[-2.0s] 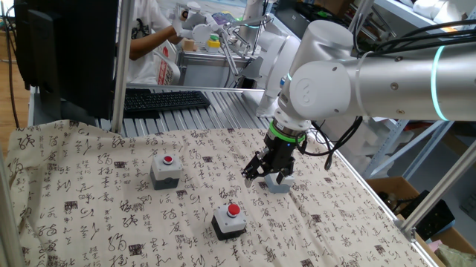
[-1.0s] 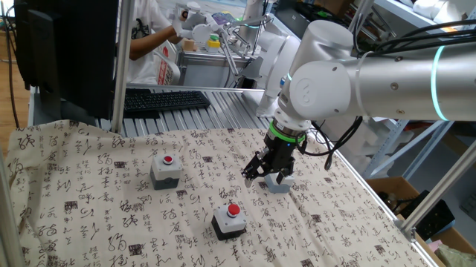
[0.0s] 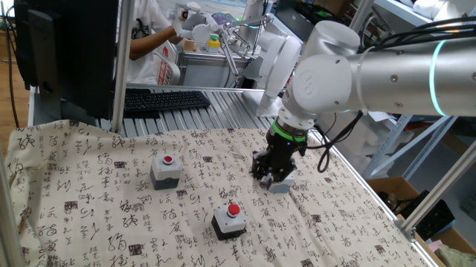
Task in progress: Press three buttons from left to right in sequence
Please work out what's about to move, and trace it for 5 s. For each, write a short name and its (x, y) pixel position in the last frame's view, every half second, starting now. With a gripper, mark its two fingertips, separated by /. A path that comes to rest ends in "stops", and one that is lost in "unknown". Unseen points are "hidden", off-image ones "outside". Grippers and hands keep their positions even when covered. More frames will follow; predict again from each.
gripper: (252, 187)/(267, 189) (257, 188)/(262, 189) (260, 188)/(260, 188) (260, 184)/(260, 184) (265, 178)/(265, 178) (271, 170)/(271, 170) (274, 164)/(274, 164) (277, 162)/(277, 162) stops

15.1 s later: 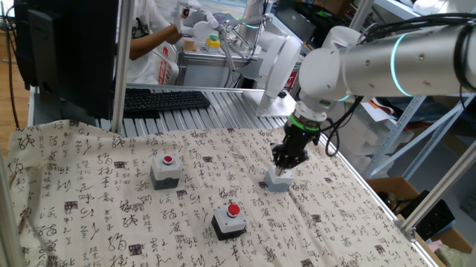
gripper: (277, 174)/(277, 174) (270, 180)/(270, 180) (266, 185)/(266, 185) (264, 185)/(264, 185) (264, 186)/(264, 186) (264, 185)/(264, 185) (264, 185)/(264, 185) (264, 185)/(264, 185) (264, 185)/(264, 185) (263, 185)/(263, 185) (258, 187)/(258, 187)

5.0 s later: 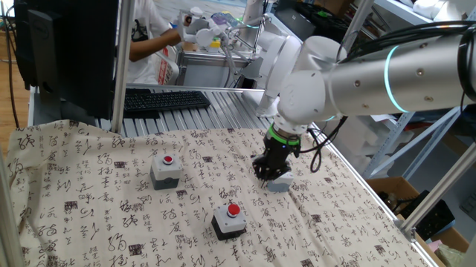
gripper: (256, 187)/(256, 187) (251, 194)/(251, 194) (247, 200)/(247, 200) (244, 203)/(244, 203) (243, 204)/(243, 204) (243, 203)/(243, 203) (244, 203)/(244, 203) (243, 203)/(243, 203) (244, 203)/(244, 203) (242, 203)/(242, 203) (238, 205)/(238, 205)

